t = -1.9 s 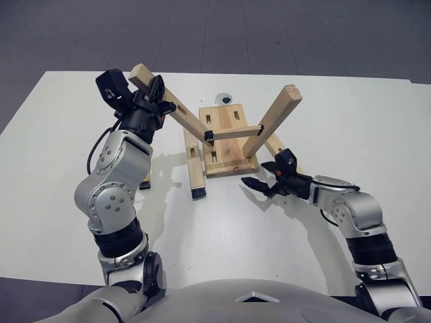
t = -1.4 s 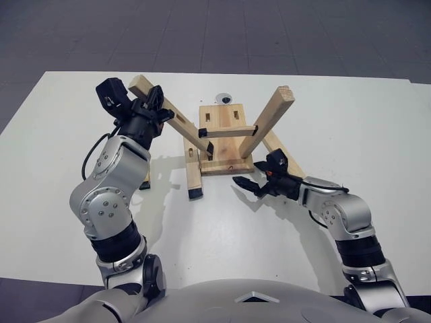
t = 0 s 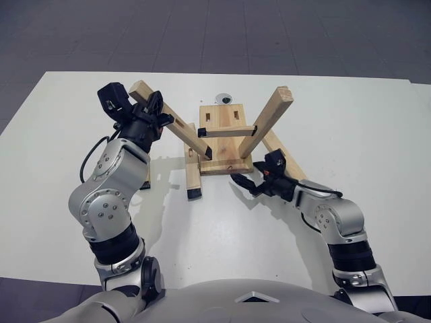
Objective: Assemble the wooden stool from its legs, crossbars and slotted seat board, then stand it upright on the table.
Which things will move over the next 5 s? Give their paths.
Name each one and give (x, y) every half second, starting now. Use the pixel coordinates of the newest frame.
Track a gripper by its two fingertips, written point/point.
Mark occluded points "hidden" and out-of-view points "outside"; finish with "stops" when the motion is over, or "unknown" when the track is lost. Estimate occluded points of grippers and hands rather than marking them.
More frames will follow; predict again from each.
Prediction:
slotted wooden seat board: (225, 139) (226, 139) (227, 139) (228, 141) (228, 141) (229, 141) (231, 141) (234, 137) (235, 137) stops
wooden stool leg: (171, 120) (176, 121) (177, 124) (187, 124) (193, 125) (195, 124) (197, 124) (195, 115) (200, 118) (204, 120) (205, 120)
wooden stool leg: (266, 122) (265, 124) (268, 122) (267, 126) (264, 129) (264, 129) (267, 130) (265, 127) (271, 127) (277, 127) (278, 127)
short wooden crossbar: (228, 132) (228, 133) (230, 132) (230, 134) (228, 133) (228, 133) (231, 133) (229, 129) (234, 130) (239, 131) (240, 131)
left gripper: (139, 102)/(158, 92) (150, 104)/(169, 94) (147, 108)/(166, 100) (165, 104)/(183, 99) (176, 104)/(194, 102) (180, 104)/(197, 102) (185, 103)/(201, 102) (185, 111)/(204, 111) (188, 108)/(227, 113) (179, 98)/(232, 105) (137, 0)/(193, 0)
right gripper: (230, 175)/(253, 163) (237, 166)/(261, 149) (242, 166)/(265, 145) (288, 88)/(316, 55) (236, 50)/(279, 27) (207, 122)/(246, 94) (228, 49)/(278, 12) (263, 0)/(330, 0) (274, 0)/(340, 0) (285, 0)/(349, 0) (295, 11)/(358, 3)

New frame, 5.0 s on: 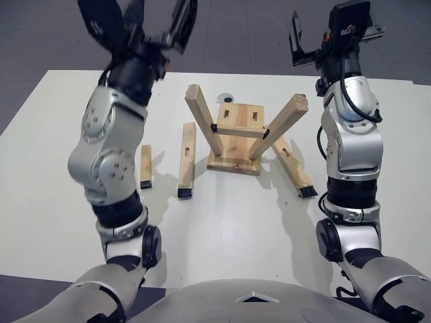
slotted wooden seat board: (238, 138) (237, 137) (237, 134) (241, 133) (243, 132) (243, 132) (243, 131) (245, 132) (248, 132) stops
wooden stool leg: (205, 120) (205, 120) (208, 119) (216, 118) (217, 117) (215, 115) (214, 114) (216, 113) (223, 114) stops
wooden stool leg: (278, 127) (278, 125) (280, 121) (287, 119) (288, 119) (286, 119) (285, 119) (286, 119) (293, 119) (295, 120) (293, 123)
short wooden crossbar: (240, 131) (240, 131) (242, 127) (250, 125) (250, 124) (249, 124) (248, 123) (250, 124) (256, 124) stops
left gripper: (137, 0)/(193, 0) (181, 16)/(236, 25) outside (191, 15)/(246, 28) (165, 31)/(218, 36) (133, 50)/(184, 47) (133, 72)/(183, 71) (138, 102)/(184, 103) (150, 113)/(192, 116) (145, 116)/(186, 114) (112, 123)/(152, 109)
right gripper: (295, 11)/(358, 3) (299, 16)/(362, 10) (298, 20)/(362, 13) (298, 22)/(362, 15) (315, 15)/(381, 10) (337, 6)/(406, 4) (328, 41)/(392, 40) (320, 93)/(374, 92) (325, 96)/(378, 94) (309, 100)/(357, 92) (287, 110)/(327, 94)

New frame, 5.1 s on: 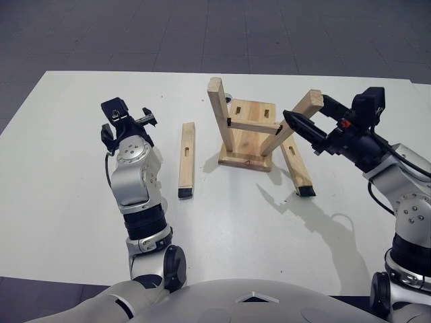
slotted wooden seat board: (249, 134) (242, 136) (236, 136) (239, 131) (238, 134) (227, 146) (231, 141) (232, 139) (233, 131) (238, 129) (246, 132)
wooden stool leg: (221, 114) (219, 122) (218, 127) (219, 118) (223, 123) (234, 143) (250, 135) (254, 132) (263, 120) (281, 112) (301, 108)
wooden stool leg: (292, 123) (289, 121) (286, 118) (287, 112) (287, 112) (283, 112) (286, 101) (289, 99) (286, 86) (284, 77) (284, 73)
short wooden crossbar: (255, 126) (252, 129) (250, 130) (252, 123) (254, 125) (258, 132) hidden hidden hidden hidden (288, 97)
wooden leg with black tip: (187, 159) (187, 159) (187, 159) (187, 159) (186, 160) (179, 164) stops
left gripper: (106, 124)/(145, 108) (111, 124)/(149, 109) (114, 123)/(153, 110) (114, 124)/(152, 110) (115, 126)/(152, 111) (116, 130)/(153, 114) (115, 133)/(151, 118) (112, 135)/(149, 120) stops
right gripper: (283, 112)/(321, 95) (287, 114)/(316, 93) (295, 96)/(319, 73) (294, 35)/(323, 15) (206, 108)/(230, 81) (226, 144)/(239, 117) (262, 115)/(265, 82) (225, 123)/(235, 84) (200, 105)/(223, 70) (211, 102)/(238, 72) (228, 119)/(254, 95)

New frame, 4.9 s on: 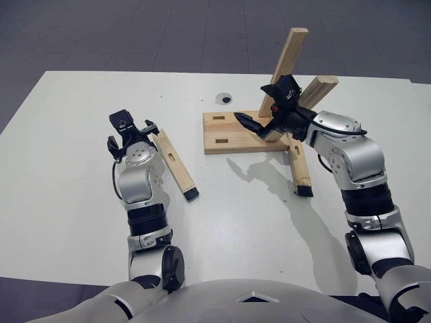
slotted wooden seat board: (246, 132) (246, 132) (246, 132) (238, 143) (248, 149) (251, 145) stops
wooden stool leg: (300, 108) (302, 109) (300, 109) (298, 101) (293, 86) (292, 82) stops
wooden stool leg: (284, 73) (285, 73) (284, 73) (256, 73) (235, 79) stops
short wooden crossbar: (288, 97) (288, 97) (288, 97) (273, 93) (263, 90) stops
short wooden crossbar: hidden hidden hidden hidden hidden hidden (141, 168) (140, 166) (145, 149) (194, 84) (217, 59)
left gripper: (110, 137)/(147, 120) (112, 135)/(149, 120) (116, 138)/(152, 123) (116, 139)/(152, 124) (114, 137)/(149, 123) (109, 133)/(146, 123) (119, 152)/(148, 149) (126, 158)/(147, 157) (137, 141)/(151, 144) (184, 77)/(201, 88) (205, 52)/(224, 67)
right gripper: (234, 113)/(261, 87) (203, 141)/(228, 124) (204, 159)/(222, 138) (224, 190)/(228, 157) (277, 194)/(262, 159) (272, 167)/(267, 131) (266, 130)/(288, 98) (260, 107)/(293, 83) (258, 73)/(289, 65) (213, 41)/(234, 40) (196, 31)/(214, 32)

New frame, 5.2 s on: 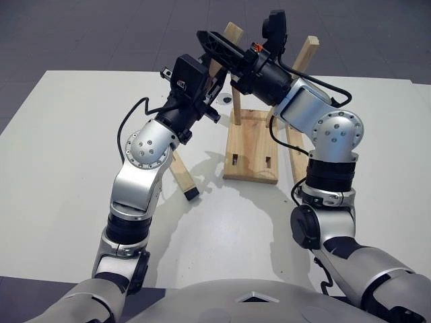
short wooden crossbar: (219, 59) (218, 58) (229, 54) (295, 68) (353, 109) (328, 130) (323, 136) (323, 135) (319, 133) (317, 135) (317, 137)
left gripper: (207, 53)/(226, 68) (209, 50)/(228, 62) (205, 54)/(229, 70) (149, 63)/(187, 71) (81, 69)/(129, 56) (98, 71)/(146, 60) (104, 70)/(152, 60) (106, 71)/(154, 62) (106, 69)/(154, 59) stops
right gripper: (197, 32)/(215, 33) (209, 29)/(224, 29) (227, 25)/(243, 25) (302, 41)/(319, 42) (366, 88)/(380, 91) (341, 111)/(354, 115) (336, 118)/(348, 122) (334, 118)/(347, 121) (326, 115)/(340, 118) (322, 117)/(337, 121) (320, 121)/(335, 124)

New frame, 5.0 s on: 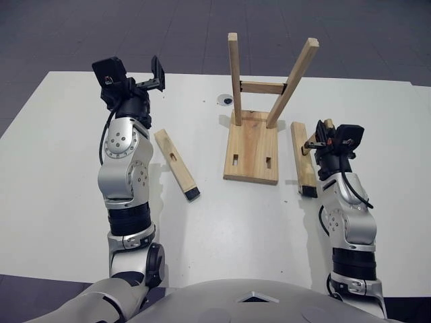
left gripper: (106, 66)/(155, 56) (103, 56)/(154, 44) (102, 56)/(152, 44) (103, 55)/(153, 43) (104, 54)/(154, 42) (106, 54)/(156, 43) (108, 57)/(158, 46) (109, 58)/(158, 48) (108, 61)/(157, 51) (106, 69)/(154, 59) (109, 71)/(156, 62)
right gripper: (320, 121)/(335, 124) (317, 115)/(333, 117) (302, 137)/(321, 135) (305, 105)/(338, 103) (307, 72)/(354, 70) (318, 49)/(373, 48) (340, 39)/(398, 40) (328, 54)/(383, 55) (318, 78)/(370, 79) (312, 132)/(363, 133) (293, 161)/(336, 159)

